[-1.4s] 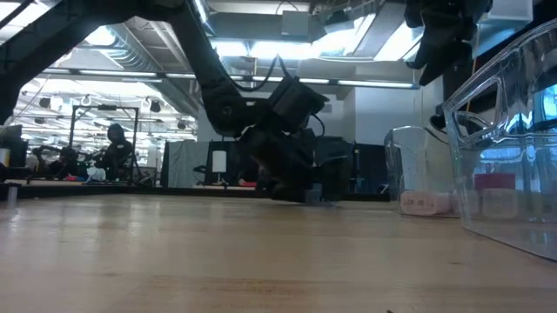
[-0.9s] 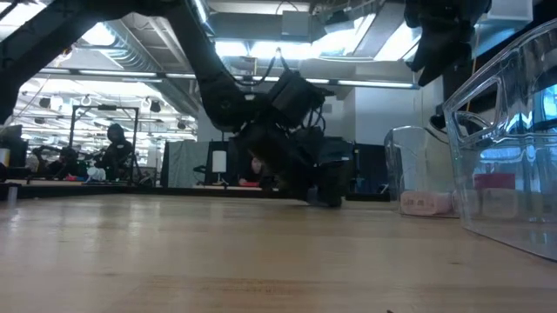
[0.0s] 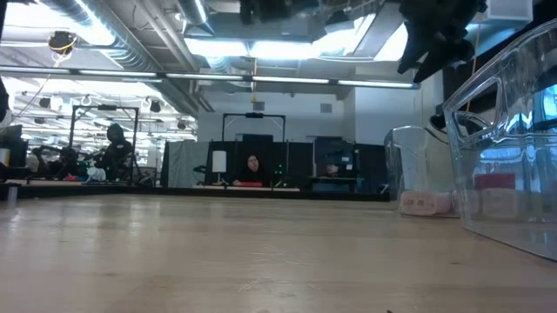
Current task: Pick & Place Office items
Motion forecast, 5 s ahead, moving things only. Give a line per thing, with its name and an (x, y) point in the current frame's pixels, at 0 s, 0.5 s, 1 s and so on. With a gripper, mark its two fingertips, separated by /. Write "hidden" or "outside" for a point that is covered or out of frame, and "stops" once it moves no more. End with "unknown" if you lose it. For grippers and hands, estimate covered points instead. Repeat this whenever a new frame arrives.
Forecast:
small whitish office item: (312, 21) hidden hidden (332, 7) (338, 8) (338, 5) (339, 9) (379, 47) (446, 108) (455, 151) (464, 194)
robot's left gripper: (301, 18)/(317, 9) outside (297, 2)/(312, 5) (307, 12)/(320, 12) (313, 13)/(325, 12) (314, 10)/(326, 9) (314, 11)/(328, 9) (314, 24)/(332, 10) (311, 30)/(330, 9) (314, 28)/(333, 4) (317, 26)/(335, 3)
robot's right gripper: (400, 74)/(415, 84) (375, 54)/(391, 68) (356, 26)/(370, 48) (333, 12)/(343, 42) outside/(321, 24) outside/(317, 14) outside/(318, 11) (366, 37)/(370, 49) (450, 117)/(452, 123) (465, 169)/(468, 172) (445, 151)/(449, 158)

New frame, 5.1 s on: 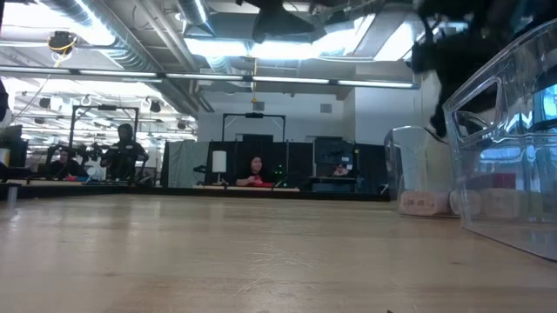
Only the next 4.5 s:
robot's left gripper: (316, 28)/(334, 5) outside outside outside outside (169, 36)/(167, 7) (165, 50)/(160, 20) (165, 55)/(161, 26) stops
robot's right gripper: (436, 132)/(438, 142) (414, 56)/(422, 66) (418, 44)/(420, 56) (436, 46)/(437, 59) (447, 48)/(446, 67) (468, 33)/(461, 59) (463, 39)/(453, 67) (447, 38)/(433, 67) (435, 60)/(427, 86) (429, 71)/(426, 94)

